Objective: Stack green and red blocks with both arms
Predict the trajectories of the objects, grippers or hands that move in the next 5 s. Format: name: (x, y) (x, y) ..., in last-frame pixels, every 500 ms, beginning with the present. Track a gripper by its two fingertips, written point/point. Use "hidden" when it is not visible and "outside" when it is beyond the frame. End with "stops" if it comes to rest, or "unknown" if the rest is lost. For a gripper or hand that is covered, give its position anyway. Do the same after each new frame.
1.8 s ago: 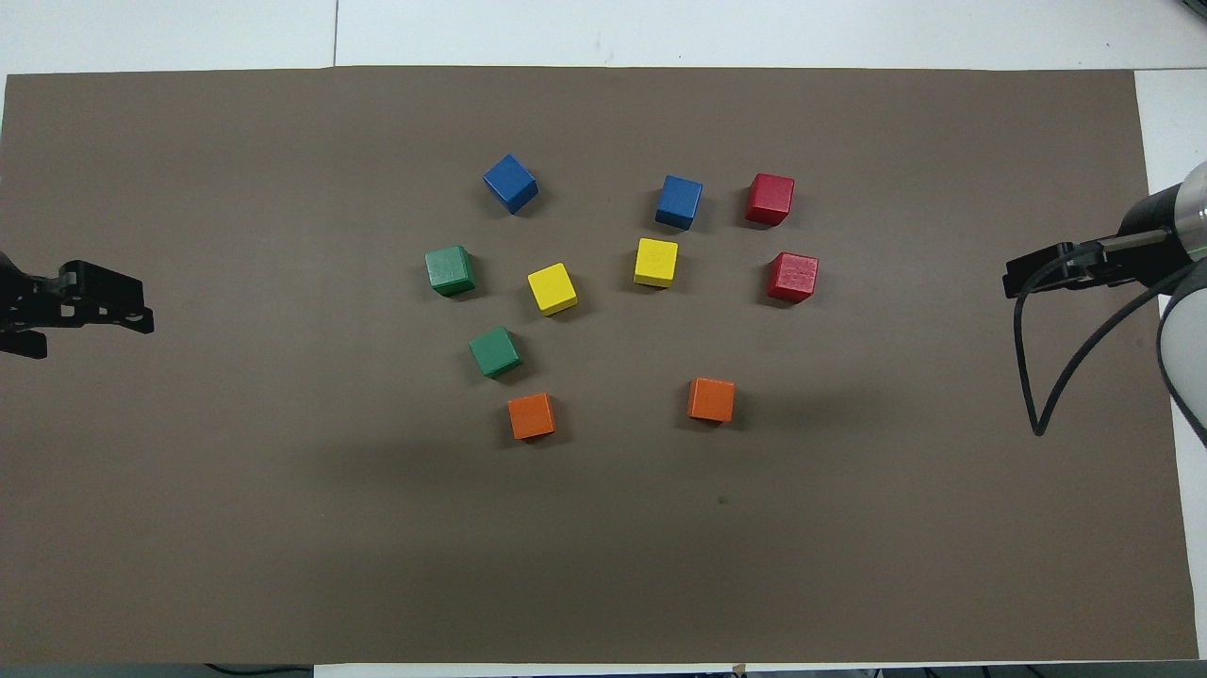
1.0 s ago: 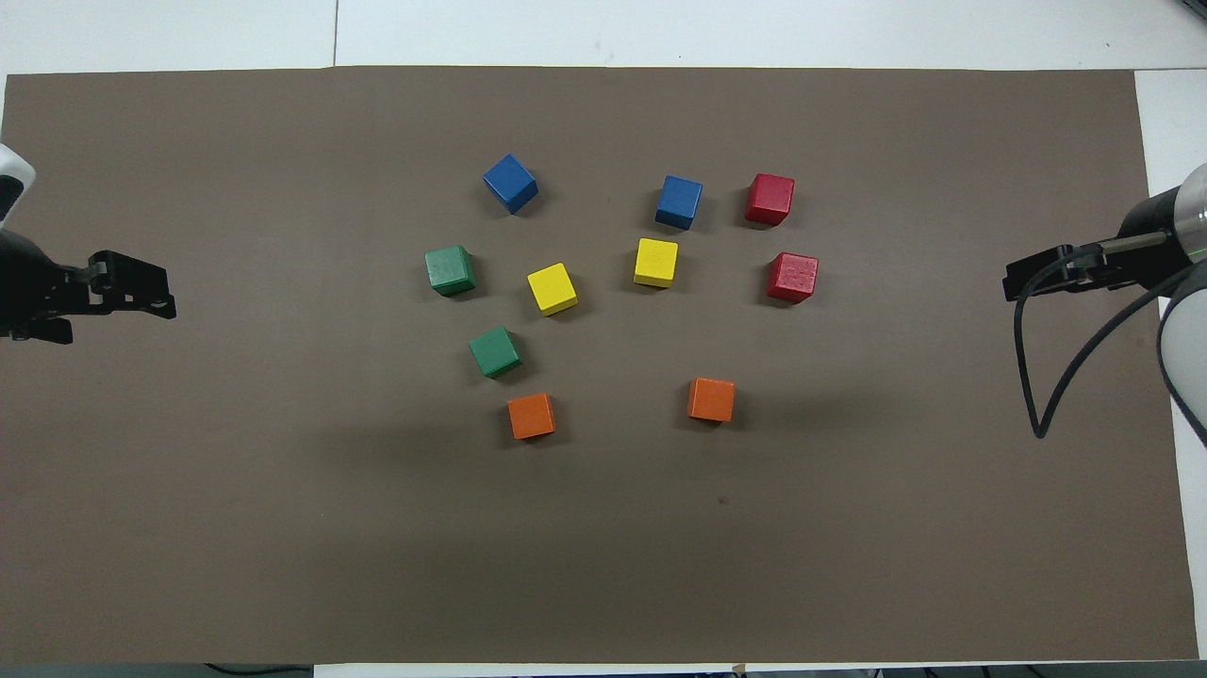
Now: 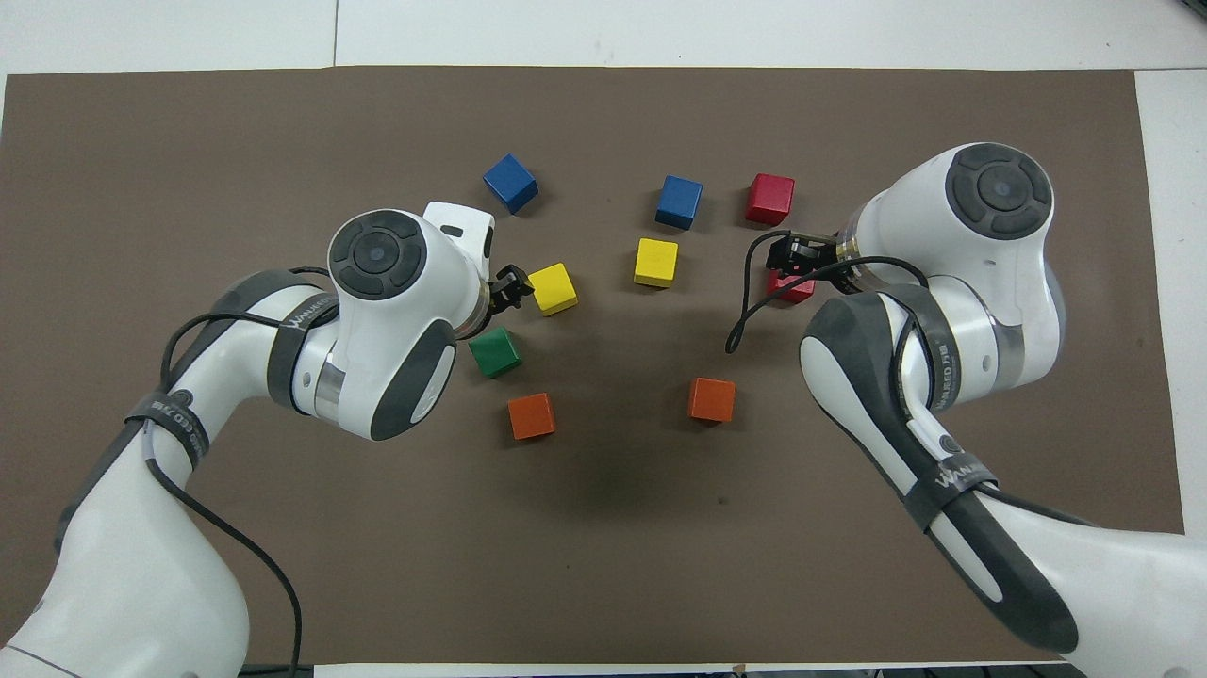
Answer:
green block: (494, 352) (492, 352) (471, 350) (338, 326) (202, 297) (225, 296) (238, 296) stops
green block: hidden hidden hidden (449, 269) (449, 269) (449, 269) (449, 269) (449, 269) (449, 269) (442, 273) (367, 261)
red block: (792, 277) (792, 277) (792, 277) (795, 275) (843, 268) (920, 275) (966, 296) stops
robot's left gripper: (509, 298)/(450, 335) (515, 311)/(457, 345) (509, 330)/(471, 352) (329, 296)/(286, 308) (228, 277)/(188, 281) (243, 279)/(205, 283) (253, 260)/(186, 272) (416, 207)/(351, 237) (462, 229)/(405, 263) (466, 250)/(421, 276) (371, 232)/(332, 249)
robot's right gripper: (854, 289)/(784, 269) (839, 290)/(774, 267) (827, 290)/(766, 268) (810, 285)/(774, 273) (869, 267)/(831, 260) (981, 290)/(942, 290) (986, 298)/(945, 297) (995, 268)/(926, 269) (889, 216)/(817, 207) (804, 191)/(739, 180) (787, 195)/(741, 187)

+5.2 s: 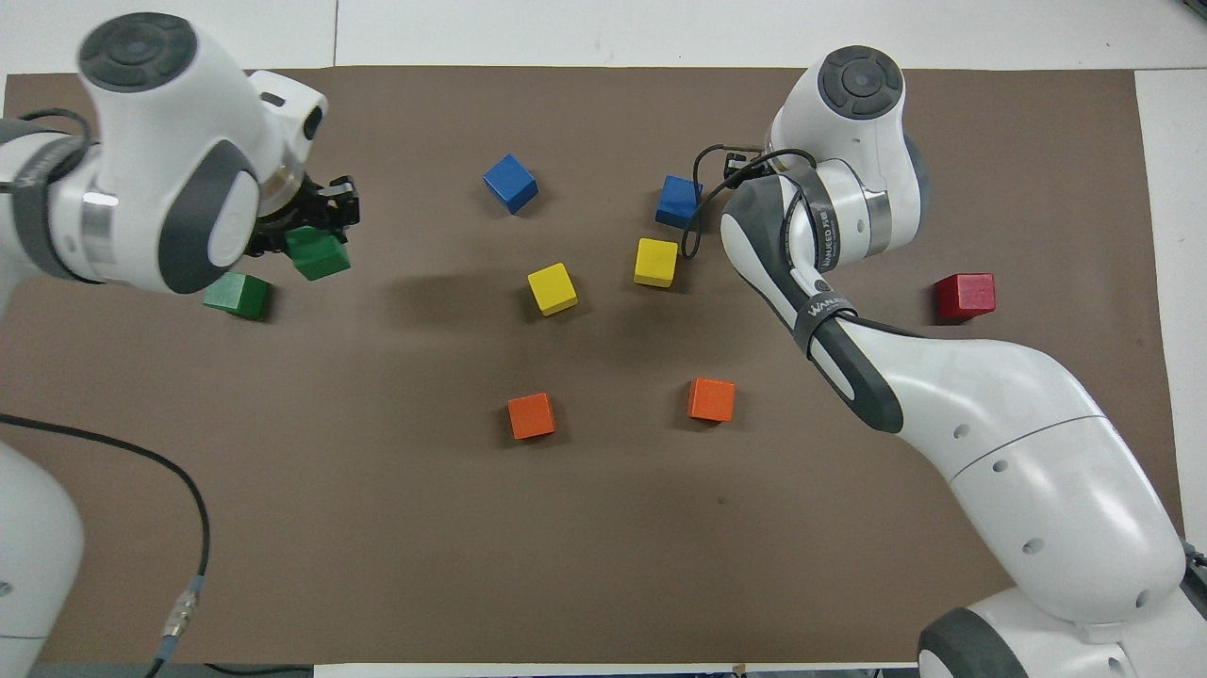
green block: (317, 250) (168, 274) (186, 279) (200, 288) stops
red block: hidden hidden (976, 263) (986, 290) stops
robot's left gripper: (282, 239)/(236, 250) (192, 264)/(148, 263) (211, 269)/(170, 265) (226, 279)/(186, 275) (229, 278)/(189, 274) (222, 270)/(148, 265) (153, 287)/(62, 293) (182, 333)/(87, 344) (184, 335)/(89, 345) (173, 330)/(75, 341) (161, 330)/(59, 344)
robot's right gripper: (781, 195)/(745, 189) (842, 187)/(803, 184) (994, 258)/(952, 259) (1010, 278)/(969, 280) (1004, 278)/(964, 280) (997, 279)/(953, 279) (1017, 275)/(948, 274) (1082, 242)/(997, 248) (1136, 299)/(1039, 309) (1133, 316)/(1035, 328) (1140, 316)/(1039, 325)

